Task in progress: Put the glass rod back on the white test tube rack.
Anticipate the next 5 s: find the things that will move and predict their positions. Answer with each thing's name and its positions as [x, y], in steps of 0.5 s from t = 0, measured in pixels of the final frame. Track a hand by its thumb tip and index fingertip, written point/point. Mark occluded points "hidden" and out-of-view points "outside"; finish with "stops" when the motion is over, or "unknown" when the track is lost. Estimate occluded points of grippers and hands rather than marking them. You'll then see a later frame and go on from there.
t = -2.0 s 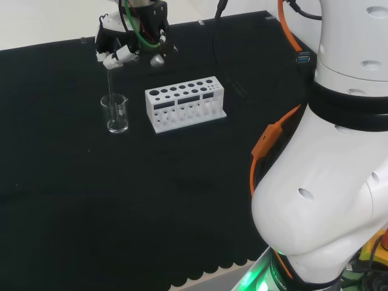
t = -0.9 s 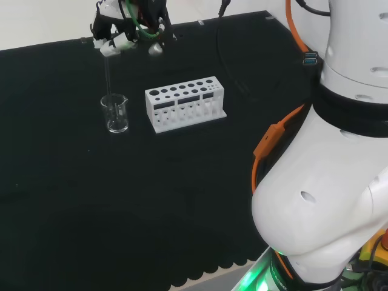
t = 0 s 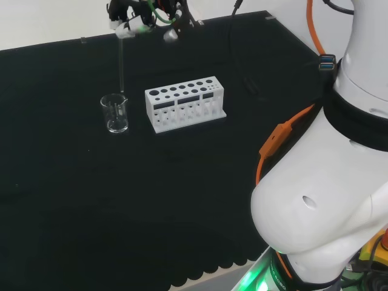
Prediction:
clear glass rod: [121, 56] [139, 47] [153, 45] [166, 45] [180, 47] [180, 49] [181, 51] [182, 52] [184, 53] [186, 55] [188, 54]
black and white robot hand: [119, 33]/[115, 26] [138, 24]/[133, 17] [152, 22]/[148, 15] [166, 22]/[162, 15] [180, 24]/[176, 17] [181, 27]/[178, 20] [182, 28]/[178, 21] [183, 30]/[179, 22] [186, 31]/[182, 23] [188, 33]/[184, 25] [190, 32]/[186, 24]

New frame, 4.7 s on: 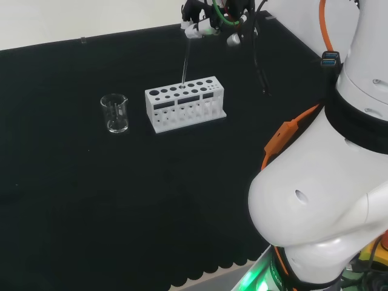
clear glass rod: [187, 55] [188, 53] [190, 53] [190, 57] [188, 61] [184, 64] [182, 68] [182, 70] [181, 70] stops
black and white robot hand: [189, 33]/[186, 25] [191, 31]/[187, 23] [193, 31]/[189, 23] [193, 35]/[190, 27] [190, 38]/[187, 31] [186, 42]/[182, 34] [183, 46]/[179, 39] [182, 48]/[178, 41] [181, 47]/[176, 41] [178, 48]/[173, 42] [176, 49]/[171, 43]

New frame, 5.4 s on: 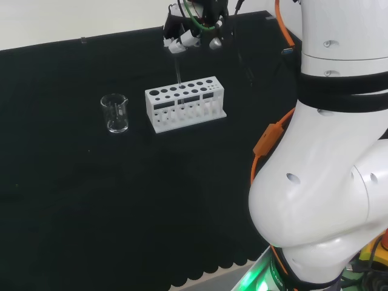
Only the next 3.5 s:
black and white robot hand: [173, 49]/[168, 42] [174, 49]/[169, 43] [178, 50]/[173, 44] [180, 50]/[175, 43] [181, 51]/[172, 41] [183, 53]/[169, 36] [186, 51]/[171, 32] [188, 47]/[173, 28]

